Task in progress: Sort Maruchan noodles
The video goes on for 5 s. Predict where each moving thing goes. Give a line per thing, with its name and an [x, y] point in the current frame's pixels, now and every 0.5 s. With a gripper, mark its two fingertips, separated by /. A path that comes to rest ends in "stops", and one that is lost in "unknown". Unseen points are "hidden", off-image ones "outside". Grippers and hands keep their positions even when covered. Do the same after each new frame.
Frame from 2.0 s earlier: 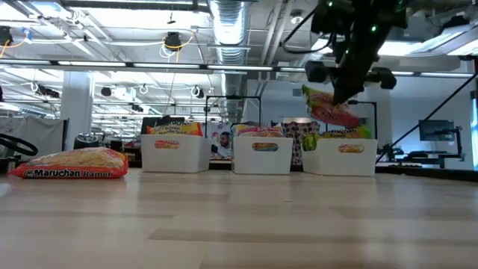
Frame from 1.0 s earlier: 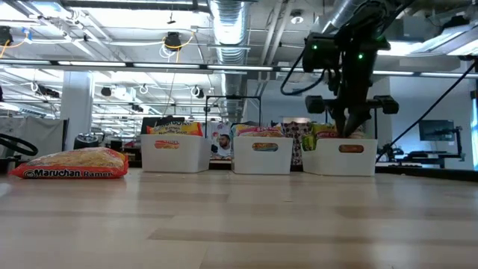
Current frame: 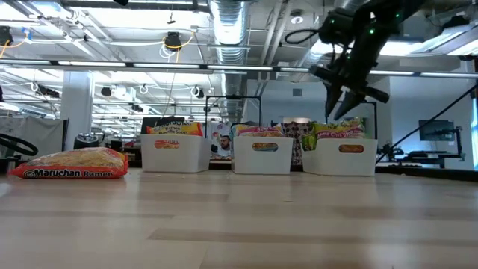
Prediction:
orange ramen packet: [73, 164] [73, 164] [73, 164] [73, 164] [73, 164] [73, 164] [73, 164] [73, 164] [74, 164] [74, 164] [85, 159]
robot's left gripper: [129, 3]/[130, 2] [131, 1]/[131, 0] [131, 1]/[131, 0] [123, 6]/[123, 2] [117, 16]/[120, 7] [93, 38]/[96, 25] [80, 83]/[86, 75] [83, 121]/[89, 118] [79, 149]/[89, 152] [73, 167]/[83, 172] [85, 170]/[85, 171]
robot's right gripper: [322, 114]/[332, 118] [336, 138]/[346, 140] [332, 120]/[342, 123] [326, 108]/[336, 112] [314, 97]/[324, 102] [288, 70]/[296, 79] [287, 68]/[295, 77] stops

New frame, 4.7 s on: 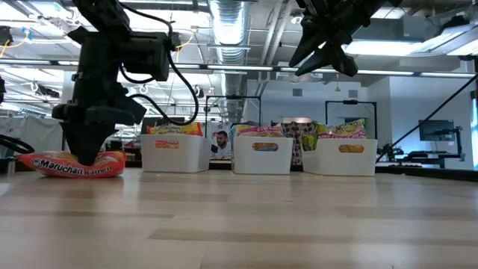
orange ramen packet: [74, 164] [95, 156] [129, 126] [155, 108] [174, 104] [174, 120] [173, 131] stops
robot's left gripper: [76, 169]/[81, 172] [100, 159]/[100, 159] [134, 121]/[134, 121] [165, 95]/[165, 95] [180, 96]/[180, 96] [181, 111]/[181, 111] [178, 124]/[178, 125] [184, 130]/[187, 130] [185, 130]/[190, 130] [182, 128]/[187, 128] [180, 111]/[185, 111]

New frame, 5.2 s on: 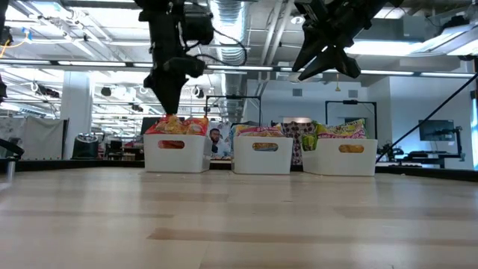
robot's left gripper: [172, 112]/[175, 111] [167, 124]/[172, 124] [171, 124]/[176, 124] [173, 134]/[178, 133] [167, 139]/[172, 139] [158, 138]/[162, 136] [176, 115]/[181, 114] [185, 108]/[189, 104] [182, 125]/[185, 123] [180, 138]/[183, 136] [189, 112]/[192, 108]

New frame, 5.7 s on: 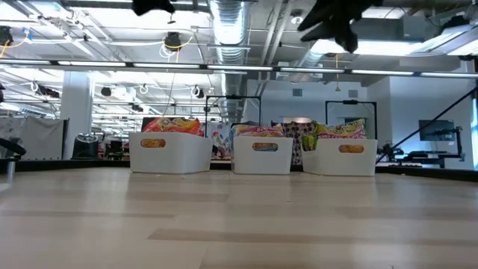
orange ramen packet: [173, 134] [173, 134] [173, 134] [173, 134] [173, 134] [176, 134] [188, 136] [195, 136] stops
white plastic bin: [170, 152] [170, 152] [170, 152] [170, 152] [170, 152] [175, 153] [185, 153] [191, 153] stops
robot's left gripper: [179, 15]/[181, 7] [144, 1]/outside [132, 31]/[131, 19] [146, 97]/[146, 89] [162, 131]/[164, 126] [171, 143]/[176, 140] [185, 150]/[191, 146] [199, 141]/[204, 135] [180, 83]/[181, 74] [153, 61]/[150, 49] [130, 96]/[125, 86]
robot's right gripper: [295, 36]/[300, 47] outside [338, 19]/[339, 30] [334, 27]/[336, 38] [334, 27]/[336, 38] [334, 28]/[336, 39] [335, 29]/[337, 40] [336, 31]/[338, 42] [337, 25]/[337, 35] [330, 35]/[328, 46] [334, 51]/[333, 62]

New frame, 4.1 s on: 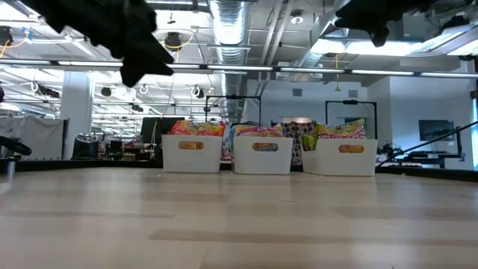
robot's left gripper: [175, 75]/[176, 66] [150, 61]/[147, 50] [128, 101]/[123, 91] [127, 105]/[122, 96] [126, 122]/[125, 116] [124, 120]/[119, 118] [119, 129]/[113, 128] [124, 109]/[118, 106] [125, 85]/[119, 81] [125, 73]/[119, 67] [126, 69]/[120, 62]
robot's right gripper: [336, 18]/[336, 28] [330, 38]/[329, 49] [334, 53]/[333, 64] [346, 88]/[345, 97] [358, 114]/[356, 120] [365, 130]/[363, 137] [375, 146]/[373, 151] [377, 130]/[375, 136] [377, 88]/[373, 98] [380, 67]/[375, 78] [376, 64]/[372, 75]

